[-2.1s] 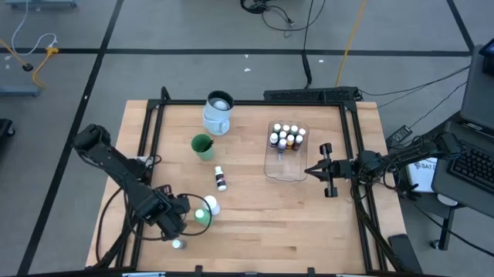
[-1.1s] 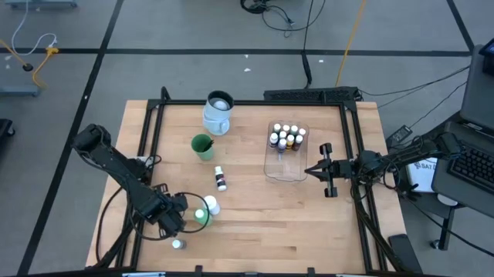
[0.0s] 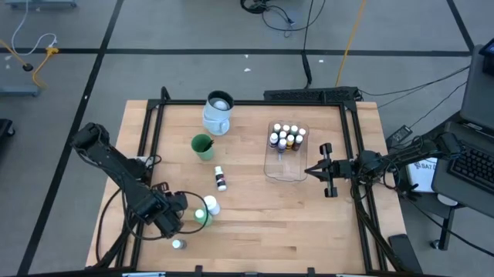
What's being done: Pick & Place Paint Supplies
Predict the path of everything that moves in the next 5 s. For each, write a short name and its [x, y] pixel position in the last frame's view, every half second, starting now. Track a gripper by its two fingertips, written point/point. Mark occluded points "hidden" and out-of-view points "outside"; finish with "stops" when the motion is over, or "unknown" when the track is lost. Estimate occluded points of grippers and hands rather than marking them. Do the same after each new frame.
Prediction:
robot's left gripper: [170, 205]/[173, 217] [171, 207]/[173, 215] [166, 209]/[167, 215] [187, 178]/[190, 183] [231, 152]/[233, 157] [276, 146]/[277, 151] [274, 143]/[275, 148] [271, 141]/[273, 146] [271, 136]/[275, 147] [239, 129]/[245, 144] [205, 154]/[205, 156]

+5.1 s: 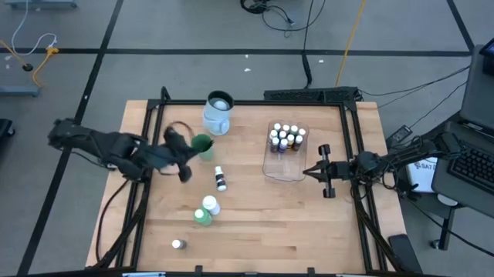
black paint bottle: [274, 145] [274, 145] [274, 145] [274, 145] [274, 145] [277, 148] [279, 158] stops
clear plastic tray: [286, 152] [286, 152] [286, 152] [286, 152] [286, 152] [290, 154] [291, 165] stops
purple paint bottle: [283, 146] [283, 146] [283, 146] [283, 146] [283, 146] [286, 148] [287, 159] stops
yellow paint bottle: [289, 142] [289, 142] [289, 142] [289, 142] [289, 142] [292, 142] [294, 153] stops
brown paint bottle: [297, 143] [297, 143] [297, 143] [297, 143] [297, 143] [300, 144] [302, 155] stops
white-capped paint bottle: [272, 137] [272, 137] [272, 137] [272, 137] [272, 137] [275, 139] [276, 150] stops
white-capped paint bottle: [276, 130] [276, 130] [276, 130] [276, 130] [276, 130] [278, 131] [280, 142] stops
white-capped paint bottle: [285, 131] [285, 131] [285, 131] [285, 131] [285, 131] [287, 132] [289, 142] stops
white-capped paint bottle: [293, 132] [293, 132] [293, 132] [293, 132] [293, 132] [295, 132] [297, 143] stops
white-capped paint bottle: [301, 135] [301, 135] [301, 135] [301, 135] [301, 135] [302, 136] [305, 147] stops
white-capped paint bottle: [282, 138] [282, 138] [282, 138] [282, 138] [282, 138] [284, 139] [285, 149] stops
robot's right gripper: [303, 173]/[303, 173] [295, 174]/[295, 174] [284, 178]/[285, 171] [288, 191]/[288, 178] [294, 186]/[295, 175] [295, 183]/[295, 182] [292, 196]/[292, 196] [289, 201]/[289, 197] [291, 187]/[290, 179] [309, 169]/[309, 169] [308, 172]/[308, 172]

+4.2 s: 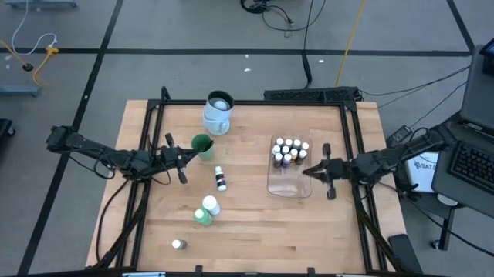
robot's left gripper: [200, 150]/[200, 151] [200, 149]/[200, 150] [202, 158]/[202, 158] [174, 226]/[174, 226] [170, 229]/[172, 235] [176, 237]/[181, 252] [175, 237]/[179, 254] [173, 235]/[177, 251] [174, 235]/[177, 250] [173, 238]/[175, 246] [179, 243]/[180, 249]

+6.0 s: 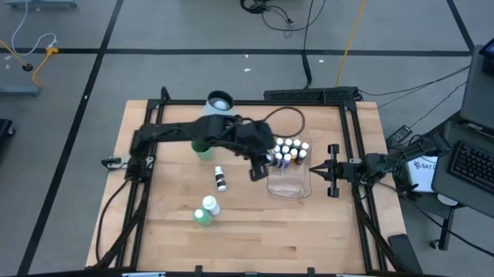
black paint bottle: [278, 160] hidden hidden [274, 182] stops
dark green paint bottle: [269, 159] hidden hidden hidden [286, 163] stops
purple paint bottle: [286, 161] hidden hidden [283, 177] [288, 176] [289, 176] [289, 176] [289, 176] hidden hidden [289, 176]
robot's left gripper: [269, 154]/[270, 160] [286, 149]/[287, 154] [284, 156]/[284, 161] [285, 152]/[286, 158] [284, 146]/[286, 154] [266, 145]/[268, 156] [205, 157]/[205, 157] [204, 160]/[204, 160] [201, 153]/[202, 154] stops
robot's right gripper: [309, 171]/[309, 171] [309, 170]/[309, 170] [309, 171]/[309, 170] [309, 171]/[309, 171] [309, 171]/[309, 171] [309, 171]/[309, 171] [308, 172]/[308, 171] [306, 167]/[306, 167] [287, 172]/[288, 169] [282, 177]/[281, 165] [295, 177]/[297, 169]

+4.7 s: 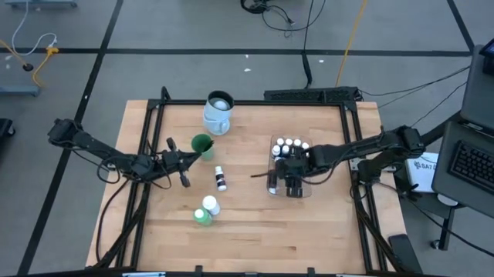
robot's left gripper: [201, 153]/[202, 154] [201, 153]/[202, 154] [202, 154]/[202, 155] [202, 154]/[202, 155] [202, 154]/[202, 155] [202, 154]/[202, 155] [202, 154]/[202, 155] [202, 154]/[202, 155] [202, 154]/[202, 155] [202, 157]/[203, 158] [223, 161]/[223, 162]
robot's right gripper: [284, 180]/[285, 169] [292, 177]/[293, 168] [281, 170]/[282, 161] [276, 167]/[277, 158] [280, 166]/[282, 157] [281, 161]/[283, 153] [284, 165]/[285, 157] [283, 167]/[283, 159] [281, 162]/[282, 156] [274, 164]/[275, 156] [287, 163]/[288, 155]

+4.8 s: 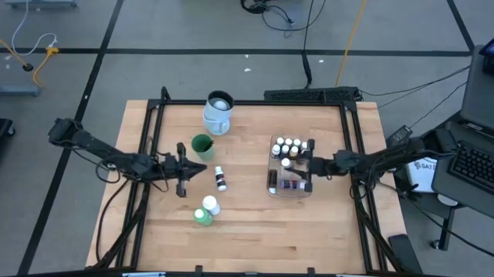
dark green paint bottle: [287, 165] [288, 167] [289, 168] [289, 168] [289, 166] [288, 165] [287, 165] [285, 162] [282, 160] [279, 157] [280, 156]
robot's left gripper: [207, 166]/[207, 168] [255, 161]/[255, 163] [283, 159]/[284, 163] [285, 156]/[285, 170] [290, 155]/[291, 167] [290, 153]/[291, 164] [291, 155]/[292, 161] [290, 156]/[290, 161] [282, 157]/[282, 162] [280, 148]/[281, 153] [279, 150]/[280, 154]
robot's right gripper: [283, 165]/[284, 158] [287, 167]/[288, 159] [287, 170]/[287, 161] [287, 169]/[287, 161] [286, 165]/[287, 157] [287, 165]/[287, 157] [286, 165]/[287, 156] [286, 165]/[287, 155] [291, 167]/[294, 153] [294, 172]/[297, 158] [294, 171]/[297, 158]

